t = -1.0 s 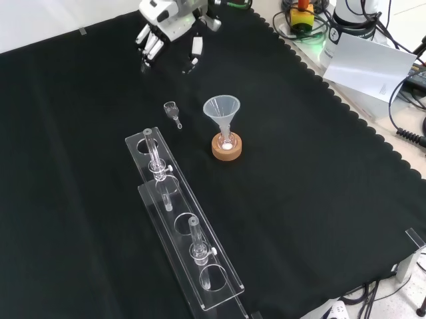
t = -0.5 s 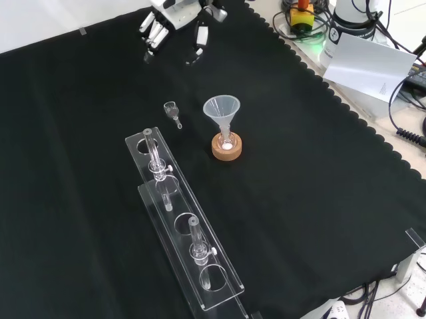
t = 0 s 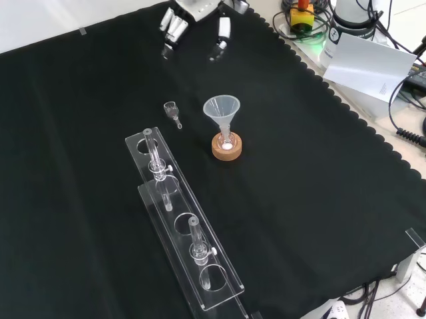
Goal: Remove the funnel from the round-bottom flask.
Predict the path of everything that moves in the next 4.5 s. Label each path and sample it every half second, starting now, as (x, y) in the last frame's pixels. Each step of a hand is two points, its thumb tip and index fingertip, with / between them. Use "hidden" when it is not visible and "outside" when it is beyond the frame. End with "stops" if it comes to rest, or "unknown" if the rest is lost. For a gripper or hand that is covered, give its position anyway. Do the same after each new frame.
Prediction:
translucent plastic funnel: (222, 111) (222, 111) (222, 111) (222, 111) (222, 111) (222, 111) (222, 111) (223, 111) (224, 109) (228, 104)
white five-fingered robot hand: (211, 60)/(164, 58) (238, 77)/(180, 79) (246, 89)/(188, 96) (253, 97)/(193, 107) (252, 104)/(192, 115) (252, 109)/(191, 121) (250, 113)/(190, 124) (246, 118)/(193, 128) (242, 118)/(198, 129) (244, 114)/(206, 123)

